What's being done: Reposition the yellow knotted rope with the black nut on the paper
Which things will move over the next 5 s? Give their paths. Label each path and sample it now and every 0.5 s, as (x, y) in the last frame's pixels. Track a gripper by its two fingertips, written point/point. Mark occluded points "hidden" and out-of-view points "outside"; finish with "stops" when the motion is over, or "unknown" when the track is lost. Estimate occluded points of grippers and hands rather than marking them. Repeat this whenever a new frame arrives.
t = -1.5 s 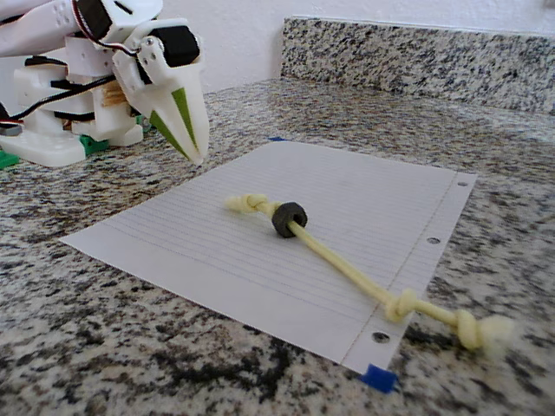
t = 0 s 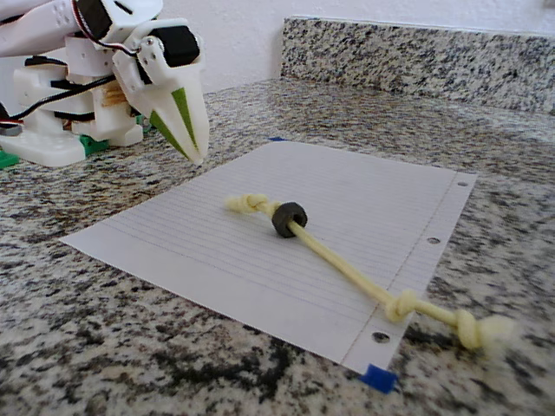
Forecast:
white and green gripper: (198, 165)/(203, 160) (201, 157)/(208, 153) (204, 149)/(213, 146) (206, 141)/(218, 139) (215, 166)/(241, 159) (226, 190)/(260, 179) (242, 211)/(272, 198) (244, 211)/(262, 198) (244, 210)/(267, 196) (242, 207)/(283, 192) (259, 208)/(304, 193)

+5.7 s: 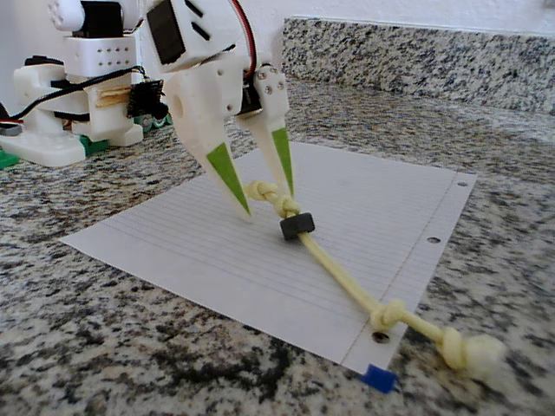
yellow knotted rope: (358, 290) (352, 286) (346, 282) (344, 282) (335, 275) (323, 266) (312, 257) (312, 257) (305, 231) (292, 187) (280, 143)
black hex nut: (297, 226) (291, 224) (284, 222) (283, 222) (283, 222) (283, 222) (283, 222) (283, 222) (282, 213) (280, 198) (278, 182)
white and green gripper: (250, 222)/(291, 208) (254, 221)/(284, 206) (258, 220)/(277, 205) (256, 217)/(295, 201) (246, 211)/(288, 198) (235, 205)/(272, 196) (224, 198)/(257, 194) (217, 200)/(254, 192) (227, 159)/(260, 150) (248, 89)/(270, 82) (270, 20)/(281, 14)

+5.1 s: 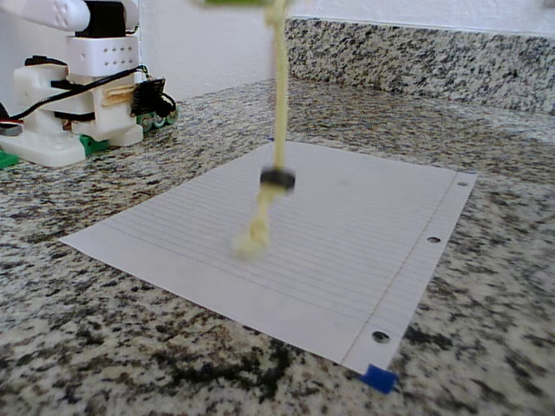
yellow knotted rope: (277, 134) (216, 140) (154, 145) (160, 156) (212, 171) (248, 179) (258, 178) (262, 188) (266, 198) stops
black hex nut: (277, 179) (221, 193) (164, 208) (163, 212) (199, 211) (224, 209) (231, 205) stops
white and green gripper: (274, 6)/(283, 0) (205, 6)/(217, 0) (137, 7)/(150, 0) (156, 32)/(171, 23) (234, 74)/(248, 62) (280, 103)/(296, 87) (272, 111)/(296, 93) (241, 123)/(283, 102) (210, 134)/(270, 112) (200, 179)/(262, 164) (190, 223)/(254, 217)

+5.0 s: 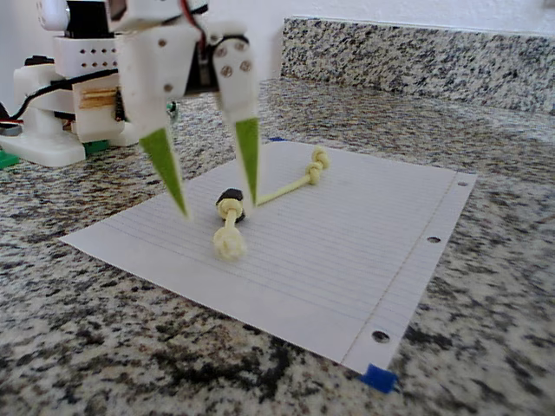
yellow knotted rope: (266, 198) (266, 198) (261, 198) (254, 198) (231, 179) (184, 133) (137, 87) (203, 79) (218, 83) (156, 107) (150, 129)
black hex nut: (233, 205) (233, 205) (227, 205) (220, 204) (205, 192) (177, 163) (149, 133) (209, 131) (219, 141) (154, 168) (142, 188)
white and green gripper: (190, 223)/(254, 217) (201, 242)/(260, 234) (204, 247)/(252, 237) (204, 249)/(240, 237) (191, 209)/(217, 198) (155, 104)/(177, 99) (120, 0)/(137, 0) (198, 0)/(213, 0) (222, 0)/(237, 0) (165, 0)/(181, 0) (171, 13)/(186, 10)

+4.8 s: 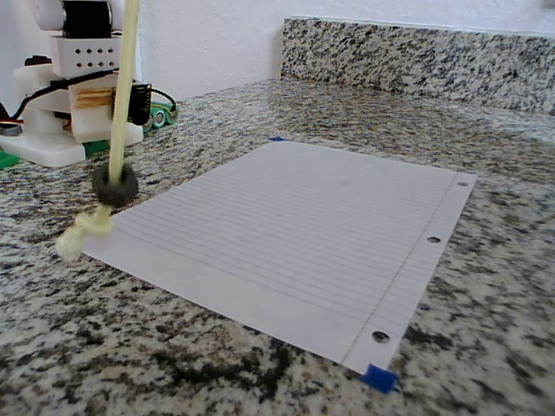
yellow knotted rope: (119, 121) (197, 141) (259, 159) (254, 173) (248, 188) stops
black hex nut: (115, 184) (181, 194) (235, 203) (238, 202) stops
white and green gripper: (130, 0)/(147, 0) (232, 32)/(243, 26) (313, 60)/(318, 49) (309, 75)/(313, 66) (304, 90)/(308, 82) (281, 108)/(285, 102) (252, 126)/(257, 121) (224, 145)/(230, 141) (203, 162)/(209, 157) (201, 164)/(206, 159) (198, 165)/(203, 161)

